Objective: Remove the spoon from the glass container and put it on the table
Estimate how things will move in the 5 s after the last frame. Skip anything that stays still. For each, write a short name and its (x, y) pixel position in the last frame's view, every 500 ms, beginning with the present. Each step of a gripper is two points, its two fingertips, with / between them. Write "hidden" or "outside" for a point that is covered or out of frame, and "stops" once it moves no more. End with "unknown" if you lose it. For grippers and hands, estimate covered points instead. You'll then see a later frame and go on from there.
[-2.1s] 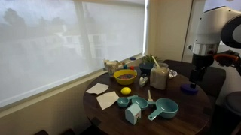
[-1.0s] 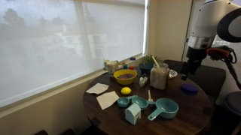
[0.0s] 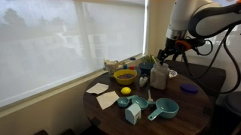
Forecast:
white plastic spoon: (158, 66) (158, 66) (158, 66) (158, 66) (158, 65) (157, 65) (157, 63) (155, 58) (154, 54) (155, 55) (157, 57)
gripper: (173, 60)/(161, 64) (173, 61)/(161, 64) (169, 59)/(158, 62) (164, 59)/(153, 61) (159, 61)/(151, 62) (156, 63)/(153, 63) (155, 62)/(153, 62) (152, 54)/(150, 55) (150, 51)/(149, 51) (152, 52)/(150, 52) (155, 53)/(153, 53)

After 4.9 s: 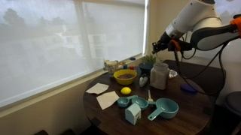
white plastic spoon: (157, 57) (156, 57) (155, 54) (156, 52) (156, 50) (158, 49) (163, 52) (169, 57) (173, 65) (176, 71) (186, 79)
gripper: (154, 53)/(153, 53) (153, 54)/(152, 54) (152, 50)/(151, 50) (153, 48)/(152, 48) (153, 43)/(152, 43) (156, 45)/(154, 44) (160, 48)/(158, 48) (167, 55)/(166, 55) (171, 65)/(169, 65) (171, 67)/(169, 67) (181, 75)/(179, 76)

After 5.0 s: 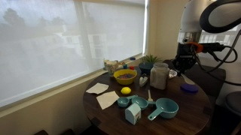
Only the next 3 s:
white plastic spoon: (186, 79) (193, 89) (193, 96) (191, 100) stops
gripper: (181, 75)/(179, 76) (190, 85)/(188, 85) (187, 90)/(185, 90) (186, 94)/(184, 94) (188, 96)/(182, 96) (188, 89)/(174, 89) (190, 71)/(175, 72)

